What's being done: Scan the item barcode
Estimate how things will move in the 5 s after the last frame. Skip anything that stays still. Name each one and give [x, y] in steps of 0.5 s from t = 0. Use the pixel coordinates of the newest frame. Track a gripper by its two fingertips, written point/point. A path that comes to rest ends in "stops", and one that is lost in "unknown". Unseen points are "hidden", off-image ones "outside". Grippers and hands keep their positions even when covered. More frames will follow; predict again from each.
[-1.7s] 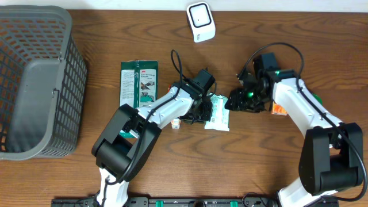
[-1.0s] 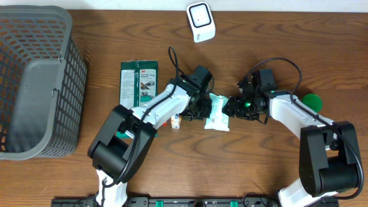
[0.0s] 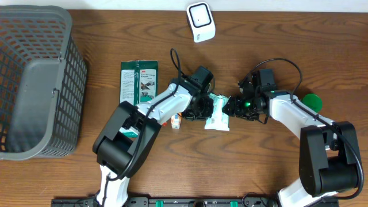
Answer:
mint green wipes packet: [218, 112] [218, 112] [218, 113] [218, 113] [218, 112] [218, 109] [227, 91] [235, 39] [217, 5] hidden hidden
robot's left gripper: [207, 118]/[208, 118] [209, 113]/[210, 113] [211, 120]/[212, 120] [210, 120]/[211, 120] [210, 120]/[211, 120] [202, 106]/[203, 106] [142, 78]/[143, 78] [111, 86]/[128, 77] stops
robot's right gripper: [223, 110]/[234, 113] [223, 110]/[234, 113] [224, 111]/[233, 114] [221, 112]/[230, 115] [218, 113]/[222, 114] [216, 113]/[216, 113] [236, 87]/[236, 87] [242, 34]/[242, 34] outside outside [196, 6]/[196, 6]

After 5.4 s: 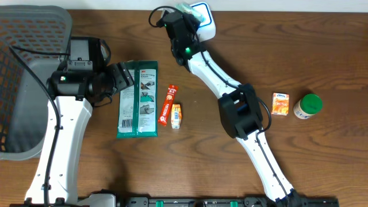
mint green wipes packet: [189, 13] [193, 12] [273, 32] [300, 70] [299, 81] [299, 87] stops
robot's right gripper: [192, 18]/[192, 18] [199, 10]/[199, 10] [287, 32]/[287, 32] [299, 68]/[299, 68] [280, 76]/[307, 81] [271, 69]/[296, 77] [226, 80]/[247, 82] [171, 106]/[194, 100] [175, 119]/[197, 112] [193, 105]/[216, 103] [165, 109]/[183, 105]

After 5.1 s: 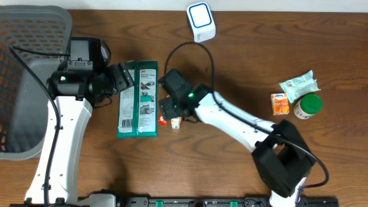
small orange and white tissue pack: [177, 116] [197, 115] [206, 114] [206, 114] [206, 114] [206, 114] hidden hidden hidden [208, 113] hidden
robot's right gripper: [163, 111]/[181, 106] [202, 113]/[222, 107] [223, 108]/[238, 103] [210, 114]/[225, 108] [199, 119]/[211, 112] [203, 123]/[203, 123] [199, 126]/[200, 126] [203, 116]/[203, 116] [194, 112]/[204, 102] [201, 113]/[211, 102] [200, 114]/[209, 106]

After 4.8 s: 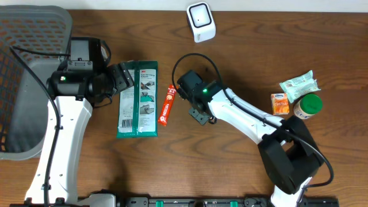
small orange and white tissue pack: hidden hidden hidden hidden hidden [209, 37] [207, 8] [198, 11] [203, 15] [235, 38] [294, 85]
robot's right gripper: [200, 115]/[210, 105] [201, 115]/[209, 107] [205, 112]/[209, 109] [206, 114]/[206, 114] [197, 78]/[197, 78] [210, 37]/[210, 37] [211, 2]/[211, 2] [201, 10]/[201, 10] [200, 14]/[200, 14] [257, 18]/[257, 18] [289, 76]/[289, 76]

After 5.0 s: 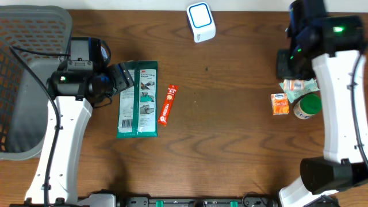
small orange and white tissue pack: [294, 85] [283, 88] [273, 91] [266, 93] [273, 88] hidden hidden hidden hidden hidden hidden
red Nescafe stick sachet: [168, 105] [168, 105] [168, 105] [168, 105] [168, 105] [168, 105] [168, 105] [169, 106] [171, 107] [175, 110] [179, 112]
robot's left gripper: [108, 88]/[130, 77] [108, 88]/[130, 77] [108, 88]/[130, 77] [114, 84]/[125, 78] [142, 102]/[144, 102] [156, 110]/[174, 112] [159, 111]/[170, 113] [163, 111]/[174, 113] [165, 110]/[176, 112] [168, 112]/[169, 112] [180, 102]/[181, 102]
robot's right gripper: [289, 76]/[289, 76] [280, 94]/[294, 94] [259, 91]/[288, 93] [228, 94]/[241, 95] [203, 105]/[214, 105] [221, 102]/[233, 104] [234, 101]/[246, 104] [234, 101]/[246, 104] [234, 101]/[246, 104] [234, 102]/[246, 104] [239, 101]/[252, 104]

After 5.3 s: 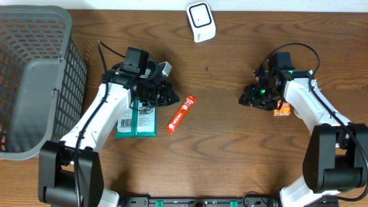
red Nescafe stick sachet: [181, 114] [181, 114] [182, 114] [185, 113] [189, 107] [193, 86] [197, 74] [198, 73] [199, 73] [198, 72] [197, 68]
robot's left gripper: [177, 101]/[178, 101] [173, 112]/[184, 115] [173, 117]/[184, 121] [180, 117]/[181, 117] [192, 105]/[193, 105] [193, 84]/[194, 84] [199, 76]/[199, 76] [202, 77]/[203, 77] [201, 74]/[201, 74] [201, 74]/[201, 74] [196, 71]/[201, 66]
robot's right gripper: [240, 101]/[253, 104] [239, 101]/[254, 105] [239, 102]/[254, 106] [239, 102]/[255, 105] [240, 102]/[256, 105] [220, 97]/[228, 99] [218, 86]/[218, 84] [210, 75]/[208, 74] [195, 85]/[193, 84] [194, 84]/[192, 83] [190, 81]/[190, 81]

